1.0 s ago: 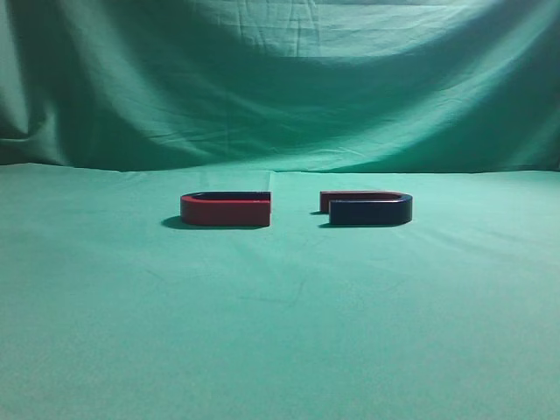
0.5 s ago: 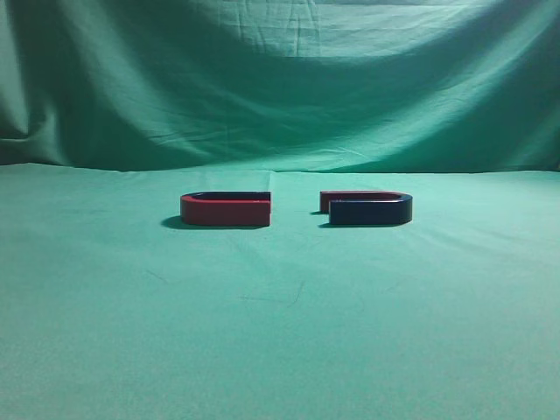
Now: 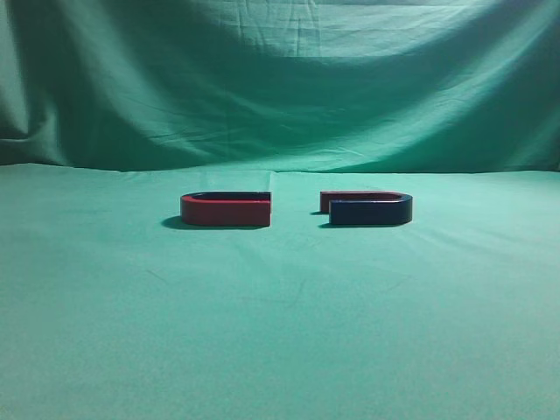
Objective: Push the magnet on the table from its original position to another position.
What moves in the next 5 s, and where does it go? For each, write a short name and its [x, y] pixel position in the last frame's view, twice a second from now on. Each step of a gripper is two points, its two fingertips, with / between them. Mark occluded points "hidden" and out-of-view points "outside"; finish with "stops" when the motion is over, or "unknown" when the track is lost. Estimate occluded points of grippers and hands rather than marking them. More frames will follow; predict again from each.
red and blue horseshoe magnet: [366, 207] [366, 207] [366, 207] [366, 207] [366, 207] [366, 207] [366, 207] [366, 207] [352, 208] [326, 208] [315, 208]
robot's right gripper: outside outside outside outside [498, 97]/[498, 97] [452, 116]/[452, 116] [446, 157]/[446, 157] [439, 189]/[439, 189] [418, 205]/[418, 205] [379, 207]/[379, 207] [380, 191]/[380, 191]

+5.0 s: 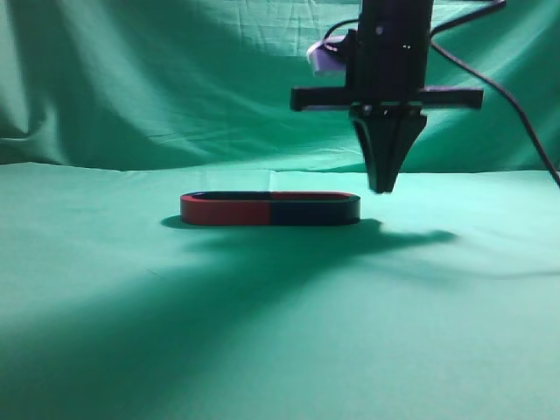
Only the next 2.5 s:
robot's right gripper: [385, 183]/[385, 183] [473, 12]/[473, 12] outside stops

